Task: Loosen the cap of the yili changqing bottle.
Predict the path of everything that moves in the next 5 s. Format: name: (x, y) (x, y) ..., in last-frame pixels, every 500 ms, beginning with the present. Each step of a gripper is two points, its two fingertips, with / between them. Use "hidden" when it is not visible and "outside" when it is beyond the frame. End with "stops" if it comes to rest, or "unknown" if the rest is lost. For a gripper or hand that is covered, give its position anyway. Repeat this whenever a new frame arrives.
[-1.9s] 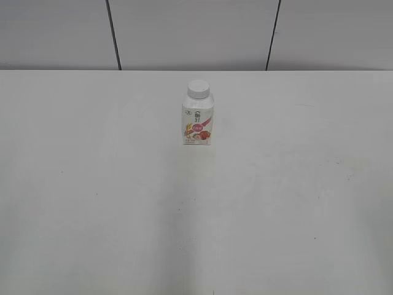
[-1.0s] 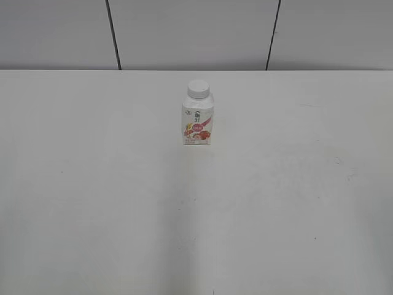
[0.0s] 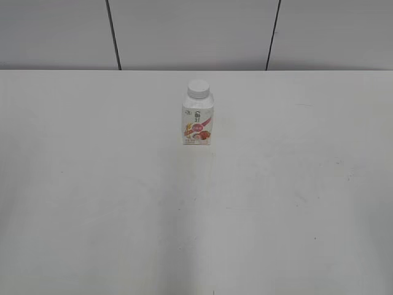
white yogurt bottle: (198, 115) (198, 115) (198, 115) (198, 115) (198, 115) (198, 115) (198, 115) (198, 115) (198, 115) (198, 125) (199, 143)
white bottle cap: (198, 88) (198, 88) (198, 88) (198, 88) (198, 88) (198, 88) (198, 88) (198, 88) (198, 88) (199, 99) (201, 116)
robot's left gripper: outside outside (30, 39)/(55, 50) (89, 67)/(112, 86) (119, 85)/(133, 107) (150, 91)/(156, 111) (184, 105)/(188, 124) (202, 113)/(205, 131) (209, 113)/(212, 128) (209, 116)/(211, 128) (202, 121)/(205, 135)

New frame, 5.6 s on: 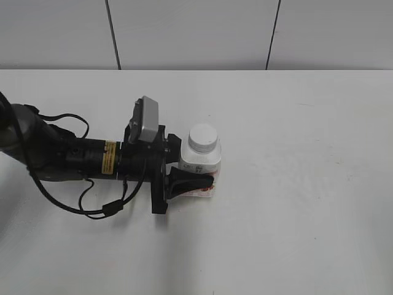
white yogurt bottle: (200, 163) (200, 174) stops
white bottle cap: (203, 136) (203, 149) stops
robot's left gripper: (211, 160)/(213, 179) (210, 172)/(212, 191) stops
robot's right gripper: outside outside outside outside outside outside outside outside (336, 87)/(375, 96) (229, 117)/(267, 125) (186, 125)/(223, 132)

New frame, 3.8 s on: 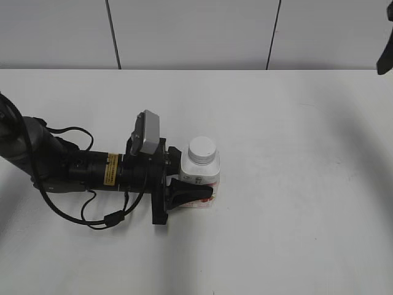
robot's right gripper: (381, 72)/outside (271, 109)/(309, 118) (199, 125)/(237, 132) (184, 129)/(221, 135) (186, 141)/(222, 146) (184, 145)/(218, 149) (185, 153)/(217, 156) (187, 157)/(218, 160) (187, 157)/(218, 160) (183, 148)/(214, 151) (185, 151)/(216, 153)

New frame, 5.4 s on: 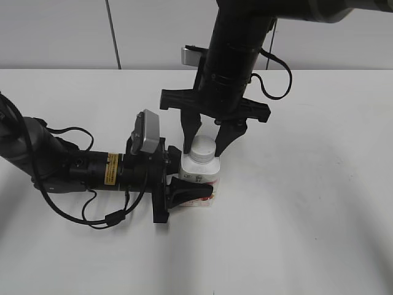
white bottle cap: (203, 148) (203, 148) (202, 147) (202, 142) (203, 125) (223, 107) (279, 111) (333, 141) (358, 157) (358, 157) (356, 163)
robot's right gripper: (187, 151)/(213, 153) (193, 158)/(207, 146) (203, 161)/(199, 143) (205, 154)/(197, 135) (205, 145)/(197, 127) (216, 121)/(218, 103) (270, 114)/(288, 108) (327, 146)/(348, 145) (344, 158)/(365, 158) (344, 157)/(365, 157) (342, 165)/(363, 165)

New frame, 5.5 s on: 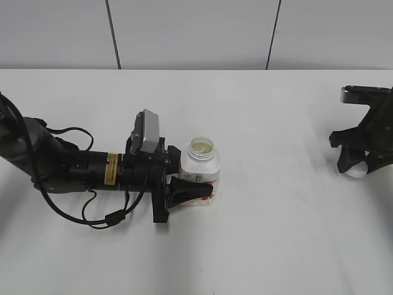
robot's left gripper: (210, 171)/(213, 188) (210, 171)/(213, 189) (210, 168)/(213, 197) (211, 148)/(215, 180) (208, 87)/(216, 118) (83, 33)/(116, 50) (29, 79)/(69, 87) outside/(35, 105) outside outside outside
robot's right gripper: (343, 170)/(364, 170) (334, 164)/(363, 165) (336, 144)/(364, 146) (342, 130)/(372, 132) (348, 106)/(379, 111) (358, 101)/(391, 107) (362, 115)/outside (384, 127)/outside outside outside outside

